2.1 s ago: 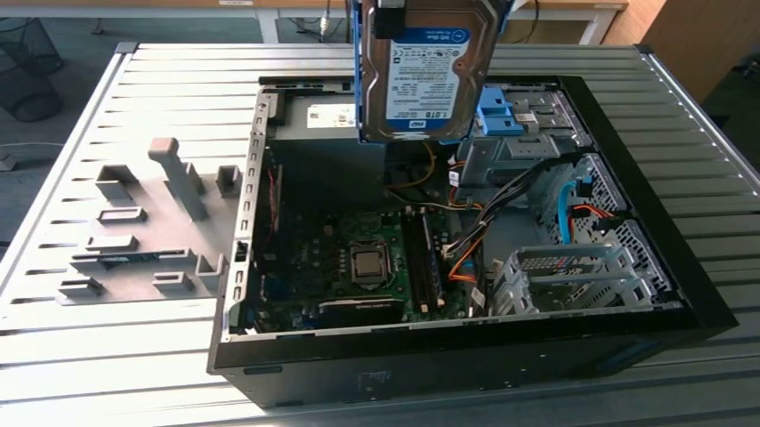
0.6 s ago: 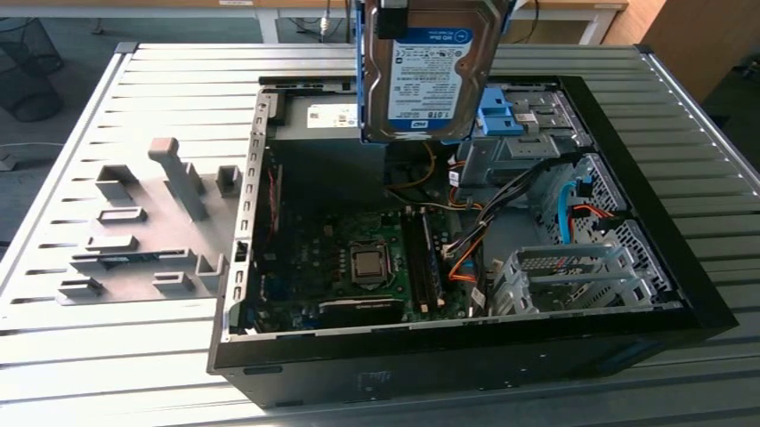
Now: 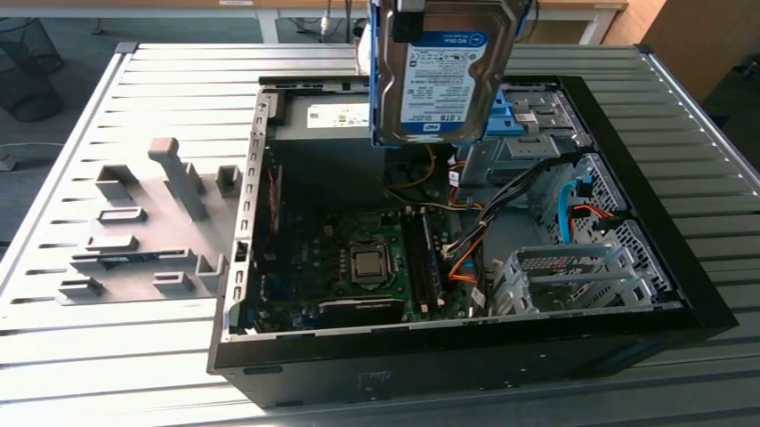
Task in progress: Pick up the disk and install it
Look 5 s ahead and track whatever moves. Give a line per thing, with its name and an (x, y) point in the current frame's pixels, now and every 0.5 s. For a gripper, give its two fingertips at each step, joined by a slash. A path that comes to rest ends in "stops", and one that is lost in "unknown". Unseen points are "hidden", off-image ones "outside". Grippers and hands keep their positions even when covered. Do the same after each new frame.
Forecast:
hard disk in blue caddy: (444, 70) (449, 82) (454, 97) (460, 115) (468, 125) (476, 135) (492, 142) (509, 149) (525, 155) (541, 162) (556, 169)
black robot gripper: (407, 39)/(406, 27) (411, 54)/(410, 40) (414, 71)/(413, 56) (418, 91)/(417, 75) (425, 104)/(423, 87) (432, 116)/(430, 98) (451, 125)/(448, 106) (470, 133)/(465, 114) (489, 141)/(483, 121) (508, 150)/(501, 129) (526, 158)/(518, 136)

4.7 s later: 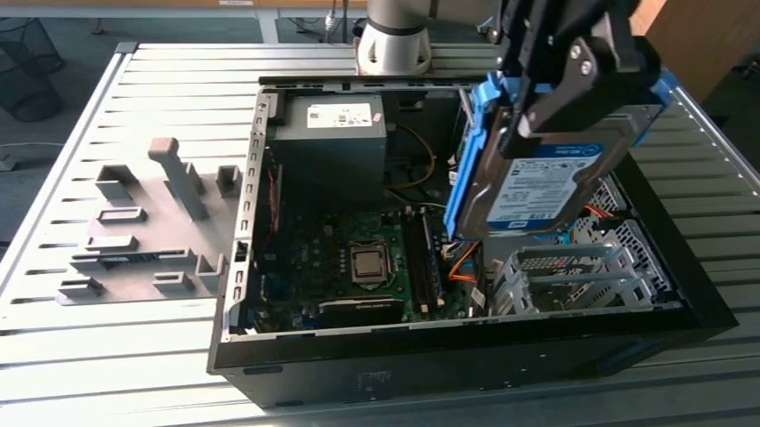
hard disk in blue caddy: (547, 165) (562, 172) (576, 179) (588, 185) (599, 188) (605, 190) (613, 193) (622, 199) (625, 203) stops
black robot gripper: (515, 153)/(508, 132) (533, 161)/(525, 139) (550, 169)/(541, 147) (566, 176)/(556, 153) (578, 179)/(568, 156) (587, 181)/(576, 158) (597, 186)/(586, 163) (609, 192)/(597, 169) (612, 196)/(601, 174) (613, 200)/(601, 177) (612, 203)/(600, 180)

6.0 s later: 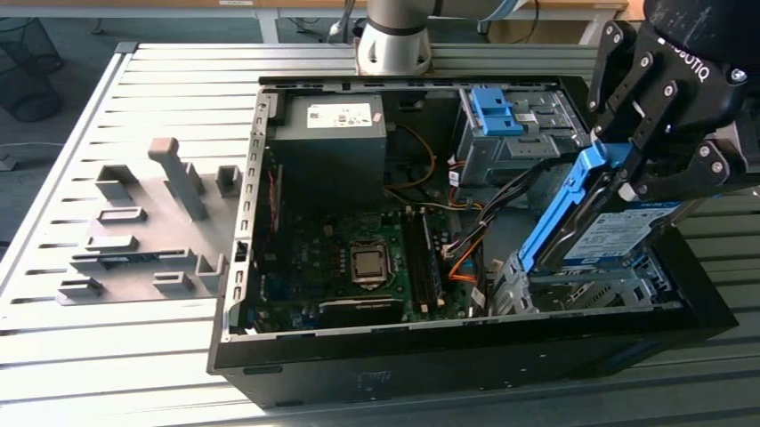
hard disk in blue caddy: (623, 212) (623, 213) (623, 214) (621, 215) (620, 216) (619, 217) (619, 218) (565, 280) (556, 288) stops
black robot gripper: (610, 209)/(598, 186) (610, 210)/(598, 187) (609, 210)/(598, 188) (608, 211)/(596, 189) (607, 213)/(595, 190) (606, 214)/(594, 191) (604, 216)/(593, 192) (603, 225)/(583, 189) (595, 229)/(579, 195) (588, 231)/(577, 202) (582, 234)/(573, 211)

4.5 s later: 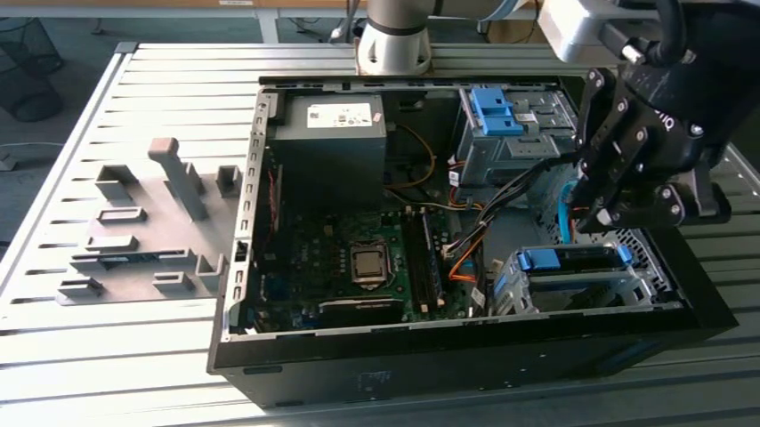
black robot gripper: (588, 231)/(577, 202) (582, 234)/(573, 211) (576, 237)/(569, 220) (570, 240)/(565, 229) (568, 242)/(563, 234) (566, 246)/(561, 238) (564, 249)/(560, 240) (563, 250)/(558, 242) (563, 250)/(558, 242) (565, 250)/(560, 242) (571, 251)/(566, 243)

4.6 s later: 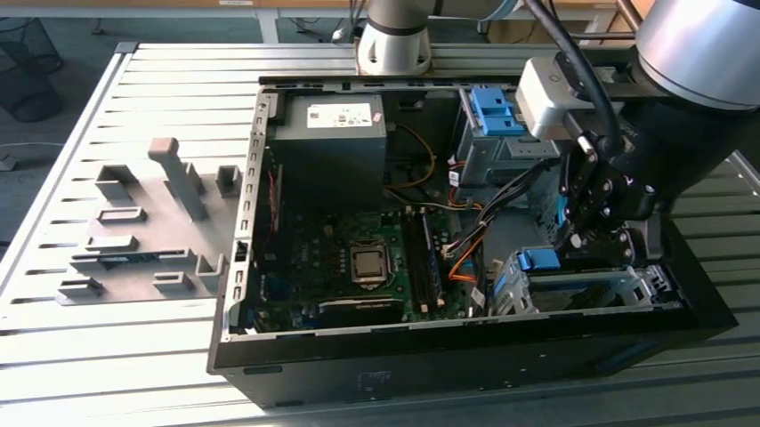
black robot gripper: (565, 250)/(560, 242) (572, 251)/(567, 243) (579, 249)/(575, 241) (588, 244)/(583, 236) (597, 239)/(592, 231) (600, 235)/(595, 227) (602, 232)/(598, 224) stops

